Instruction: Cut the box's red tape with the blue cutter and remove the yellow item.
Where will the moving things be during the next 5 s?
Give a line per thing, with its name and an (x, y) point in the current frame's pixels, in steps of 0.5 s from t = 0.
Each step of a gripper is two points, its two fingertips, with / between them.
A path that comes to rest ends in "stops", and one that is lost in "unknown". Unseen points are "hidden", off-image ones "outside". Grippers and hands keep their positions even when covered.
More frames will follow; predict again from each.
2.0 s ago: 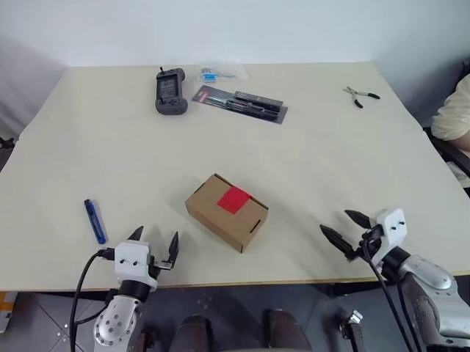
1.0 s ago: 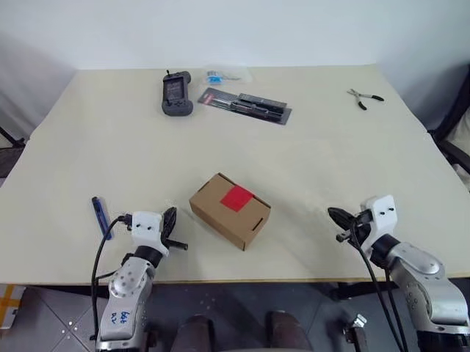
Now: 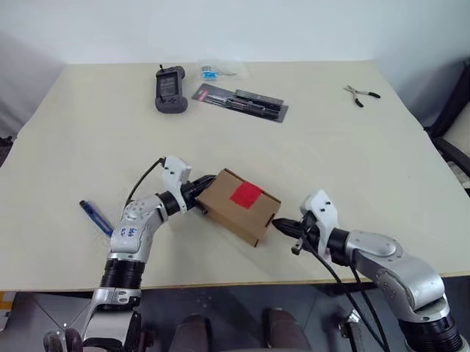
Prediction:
cardboard box with red tape: (239, 207) (268, 216) (269, 216) (266, 216) (263, 215) (264, 215) (261, 214) (261, 214) (264, 214) (259, 215) (258, 216)
blue cutter: (98, 219) (103, 215) (102, 216) (97, 219) (93, 221) (95, 220) (91, 221) (87, 223) (97, 219) (161, 228) (184, 259)
left gripper: (214, 175)/(217, 177) (242, 183)/(245, 186) (222, 177)/(228, 182) (141, 166)/(170, 179) (72, 223)/(114, 224) (65, 241)/(98, 228) (79, 233)/(110, 221) (90, 232)/(95, 230) (94, 230)/(101, 228) (153, 233)/(156, 238) (175, 256)/(175, 264)
right gripper: (272, 222)/(274, 219) (301, 233)/(304, 230) (335, 241)/(340, 234) (319, 187)/(338, 165) (304, 177)/(311, 153) (289, 177)/(293, 153) (288, 178)/(293, 153) (288, 180)/(294, 154) (283, 187)/(286, 158) (246, 201)/(245, 172) (207, 242)/(205, 234)

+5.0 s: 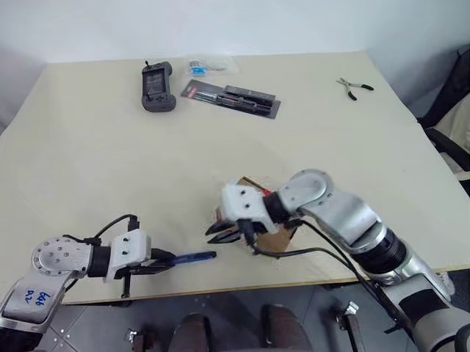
cardboard box with red tape: (258, 216) (257, 216) (256, 212) (258, 207) (257, 207) (258, 207) (257, 207) (259, 207) (258, 206) (257, 206) (254, 206)
blue cutter: (184, 259) (185, 258) (181, 260) (181, 265) (178, 268) (178, 268) (177, 267) (179, 264) (175, 221) (195, 166) (203, 159)
left gripper: (175, 256)/(175, 264) (177, 255)/(176, 263) (174, 256)/(174, 265) (170, 263)/(170, 271) (168, 265)/(168, 274) (169, 265)/(169, 274) (168, 264)/(168, 274) (170, 262)/(170, 271) (165, 221)/(167, 228) (182, 167)/(186, 175) (199, 155)/(202, 166)
right gripper: (207, 242)/(205, 234) (210, 252)/(206, 245) (211, 258)/(207, 252) (209, 264)/(206, 258) (202, 265)/(199, 260) (198, 265)/(195, 259) (184, 267)/(181, 262) (182, 251)/(179, 244) (212, 213)/(212, 185) (207, 171)/(217, 145) (200, 163)/(206, 152)

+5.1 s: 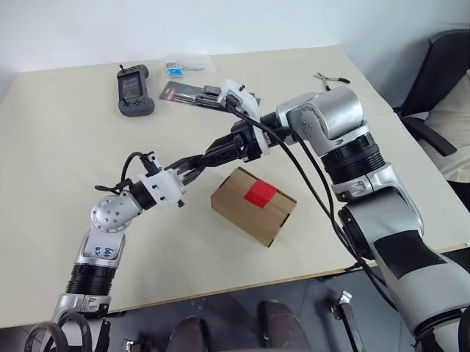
cardboard box with red tape: (253, 206) (255, 206) (258, 206) (263, 207) (268, 207) (269, 207) (270, 207) (272, 207) (274, 209) (277, 211) (278, 213)
blue cutter: (203, 159) (206, 154) (221, 149) (254, 149) (286, 148) (300, 172) (293, 166) (295, 174) (304, 180) (312, 188) (313, 195)
left gripper: (202, 155)/(205, 166) (191, 149)/(202, 168) (193, 153)/(208, 174) (219, 172)/(228, 185) (245, 192)/(249, 196) (253, 195)/(255, 198) (254, 192)/(256, 195) (255, 191)/(257, 194) stops
right gripper: (200, 163)/(203, 155) (204, 157)/(206, 150) (219, 153)/(220, 146) (249, 152)/(251, 146) (280, 151)/(281, 145) (292, 174)/(294, 169) (286, 169)/(287, 164) (289, 176)/(291, 171) (299, 182)/(300, 177) (307, 190)/(308, 185) (310, 197)/(311, 192)

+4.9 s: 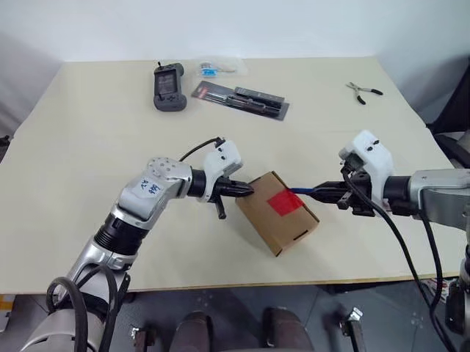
cardboard box with red tape: (278, 213) (278, 213) (278, 214) (280, 213) (279, 210) (278, 213) (276, 215) (248, 211) (235, 212) (223, 213) (225, 213)
blue cutter: (311, 192) (322, 205) (332, 218) (364, 170) (354, 192) (341, 201) (342, 201) (335, 199) stops
left gripper: (252, 188)/(254, 191) (253, 190)/(255, 192) (255, 191)/(256, 194) (257, 189)/(258, 192) (247, 178)/(249, 181) (225, 183)/(228, 186) (239, 205)/(242, 208) (220, 199)/(222, 202) (208, 201)/(210, 204) (196, 203)/(198, 206) (184, 198)/(187, 200)
right gripper: (308, 194)/(309, 189) (318, 207)/(319, 202) (328, 220)/(330, 215) (358, 173)/(360, 166) (349, 196)/(364, 191) (339, 189)/(366, 172) (295, 203)/(297, 199) (267, 202)/(268, 197) (256, 202)/(257, 198) (245, 202)/(245, 198) (257, 196)/(260, 189)

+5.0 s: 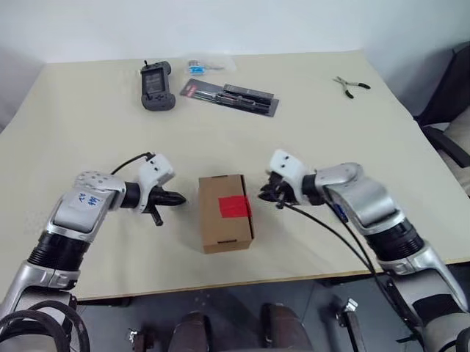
cardboard box with red tape: (225, 213) (224, 214) (226, 213) (228, 214) (236, 213) (236, 213) (230, 215) (225, 216) (228, 217) (244, 208) (263, 194)
blue cutter: (333, 198) (331, 198) (333, 198) (332, 198) (334, 199) (333, 199) (325, 198) (321, 198) (327, 199) (339, 202) (336, 201)
left gripper: (184, 198)/(187, 200) (217, 172)/(219, 174) (226, 188)/(228, 192) (224, 191)/(226, 194) (225, 192)/(227, 195) (224, 191)/(226, 194) (219, 193)/(221, 196) (220, 195)/(222, 198) (223, 195)/(225, 198) (228, 185)/(231, 188) (227, 179)/(229, 182)
right gripper: (257, 196)/(260, 189) (253, 183)/(269, 158) (239, 204)/(255, 179) (247, 207)/(262, 180) (270, 222)/(285, 199) (256, 219)/(263, 218) (243, 211)/(251, 212) (236, 208)/(245, 209) (242, 212)/(246, 211) (258, 201)/(261, 199) (278, 182)/(280, 180)

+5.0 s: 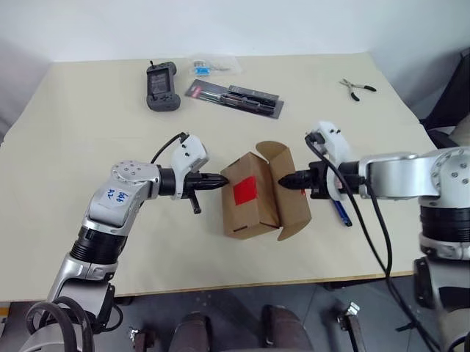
cardboard box with red tape: (263, 194) (256, 193) (268, 195) (270, 201) (271, 200) (274, 185) (278, 183) (275, 188) (275, 185) (275, 182) (270, 191)
yellow item: hidden hidden hidden (261, 197) (261, 197) (252, 187) hidden (271, 190) (267, 189) (263, 187) (242, 192)
left gripper: (227, 179)/(229, 182) (212, 180)/(215, 183) (228, 121)/(230, 125) (258, 177)/(260, 180) (244, 180)/(247, 183) (229, 207)/(232, 210) (236, 191)/(238, 194) (250, 147)/(253, 151) (244, 165)/(246, 168) (238, 183)/(240, 186) (222, 201)/(223, 205)
right gripper: (278, 182)/(280, 180) (269, 175)/(272, 172) (277, 177)/(278, 174) (281, 177)/(282, 175) (283, 174)/(284, 171) (293, 157)/(295, 155) (296, 158)/(297, 155) (293, 166)/(294, 163) (294, 160)/(295, 157) (295, 153)/(297, 150) (300, 165)/(301, 162)

